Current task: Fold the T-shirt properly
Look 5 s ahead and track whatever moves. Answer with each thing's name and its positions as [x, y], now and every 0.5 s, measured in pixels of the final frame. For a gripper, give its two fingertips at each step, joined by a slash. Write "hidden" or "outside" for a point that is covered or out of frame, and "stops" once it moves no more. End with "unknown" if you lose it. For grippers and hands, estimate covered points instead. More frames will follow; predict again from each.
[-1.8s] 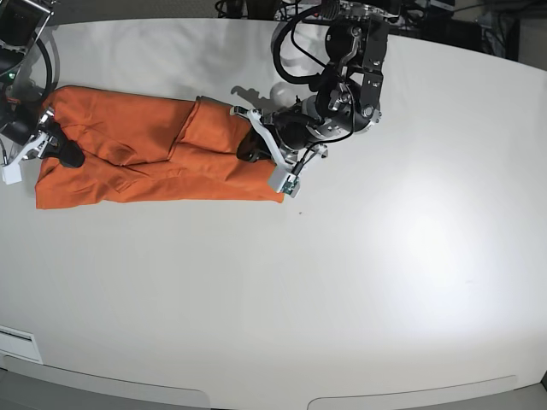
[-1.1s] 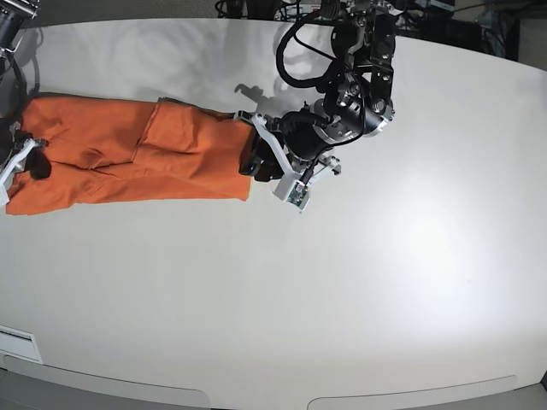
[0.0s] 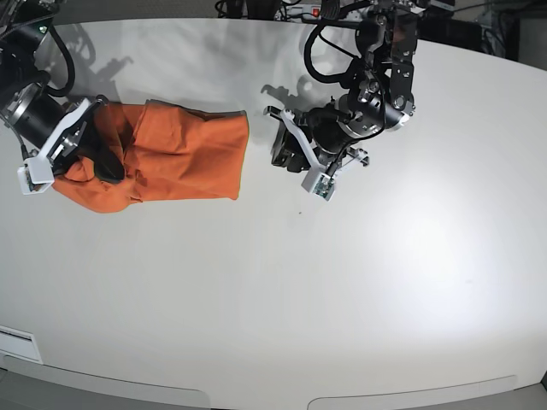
orange T-shirt: [157, 155] [175, 156] [190, 152] [203, 149] stops
left gripper: [122, 178]/[117, 181] [196, 166]/[191, 170] [228, 168]/[210, 190] [253, 176]/[226, 209] [251, 193]/[235, 214] [262, 202]/[255, 211] [226, 236]/[223, 241] [182, 237]/[179, 242] [163, 229]/[160, 234] [153, 226]/[150, 231] [151, 207]/[147, 211]
right gripper: [273, 163]/[291, 171] [271, 161]/[287, 168] [310, 156]/[322, 173] [354, 159]/[361, 179] [400, 184]/[404, 188] [377, 178]/[382, 182] [315, 142]/[319, 148] [223, 99]/[226, 105] [184, 89]/[188, 94] [184, 94]/[189, 99] [189, 94]/[193, 99]

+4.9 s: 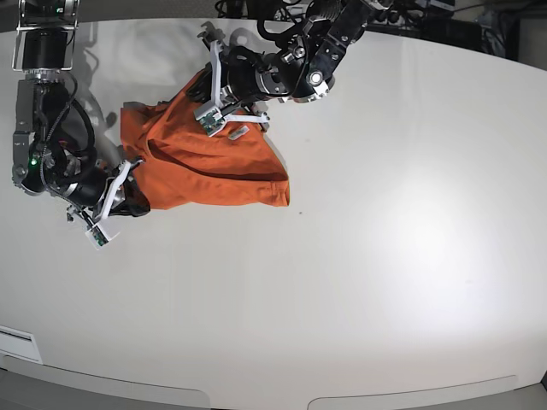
orange T-shirt: [203, 149] [203, 151] [204, 155] [210, 165] [218, 179] [182, 169] [158, 164] [169, 168] [185, 166] stops
left gripper: [150, 208]/[146, 213] [156, 200]/[152, 205] [160, 193]/[156, 197] [156, 190]/[152, 194] [149, 184]/[146, 188] [110, 177]/[106, 181] [85, 163]/[81, 167] [105, 138]/[101, 142] [151, 105]/[148, 110] [124, 95]/[120, 100] [94, 74]/[90, 79]
right gripper: [187, 94]/[191, 99] [197, 94]/[201, 100] [216, 100]/[220, 106] [271, 134]/[274, 141] [317, 184]/[315, 196] [298, 171]/[298, 183] [285, 158]/[289, 165] [293, 169]/[298, 177] [301, 171]/[305, 179] [314, 153]/[317, 160] [332, 120]/[336, 127]

